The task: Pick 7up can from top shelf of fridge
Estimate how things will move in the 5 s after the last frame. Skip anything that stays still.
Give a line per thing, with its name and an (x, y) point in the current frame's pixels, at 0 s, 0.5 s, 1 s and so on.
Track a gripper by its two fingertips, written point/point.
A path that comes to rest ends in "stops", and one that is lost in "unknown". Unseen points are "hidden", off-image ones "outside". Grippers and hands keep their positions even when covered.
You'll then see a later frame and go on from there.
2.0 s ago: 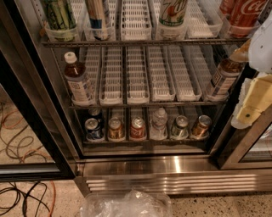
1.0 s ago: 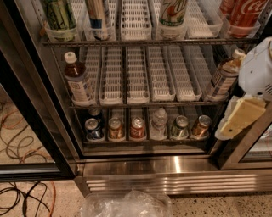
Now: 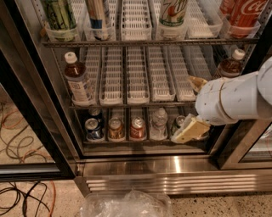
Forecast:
robot gripper: (173, 140)/(188, 78) (170, 134)/(188, 72) (168, 131)/(189, 70) (161, 139)/(191, 87) (161, 137)/(201, 98) (166, 136)/(207, 100) (164, 135)/(206, 100) (174, 141)/(224, 112) (176, 136)/(232, 111) (174, 137)/(230, 112) (169, 142)/(226, 114)

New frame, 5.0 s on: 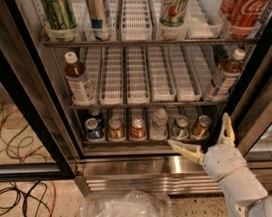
robot gripper: (169, 142)/(226, 114) (154, 155)/(207, 117) (135, 162)/(189, 117) (118, 162)/(176, 116) (112, 157)/(174, 114) (105, 151)/(171, 113) (107, 131)/(177, 104) (112, 122)/(184, 101) (118, 113)/(191, 95) (121, 104)/(196, 88) (120, 94)/(198, 79)

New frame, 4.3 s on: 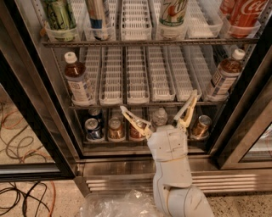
robot gripper: (122, 107)/(195, 91) (121, 97)/(197, 82) (120, 87)/(200, 73) (118, 81)/(200, 67) (122, 86)/(205, 70) (127, 89)/(210, 72) (126, 86)/(209, 71) (126, 73)/(211, 65) (112, 61)/(200, 57) (119, 63)/(210, 61) (126, 64)/(220, 64)

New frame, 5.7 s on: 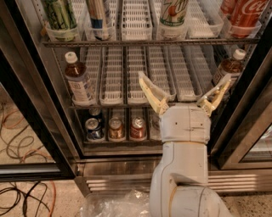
robot gripper: (140, 72)/(230, 75) (139, 68)/(228, 72) (133, 54)/(224, 61) (131, 48)/(222, 56) (134, 48)/(225, 56) (136, 43)/(225, 49) (136, 36)/(221, 40) (142, 24)/(228, 31) (141, 21)/(226, 24) (138, 22)/(222, 19) (138, 21)/(223, 19)

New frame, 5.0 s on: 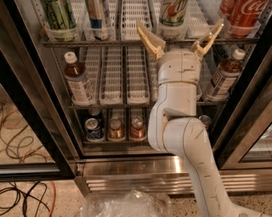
robot gripper: (138, 21)/(223, 19) (134, 16)/(218, 14) (132, 12)/(216, 10) (140, 4)/(211, 4) (153, 0)/(197, 0) (149, 0)/(201, 0) (151, 0)/(200, 0) (153, 0)/(202, 0) (154, 0)/(202, 0) (153, 0)/(200, 0) (152, 0)/(198, 0)

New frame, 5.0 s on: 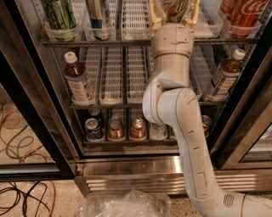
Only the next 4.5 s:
7up can: (172, 14) (172, 14) (173, 13) (174, 12) (174, 12) (174, 9) (176, 4) stops
robot gripper: (152, 0)/(198, 0) (152, 0)/(198, 0) (160, 0)/(193, 0) (161, 0)/(192, 0) (160, 0)/(192, 0) (161, 0)/(193, 0) (163, 0)/(196, 0) stops

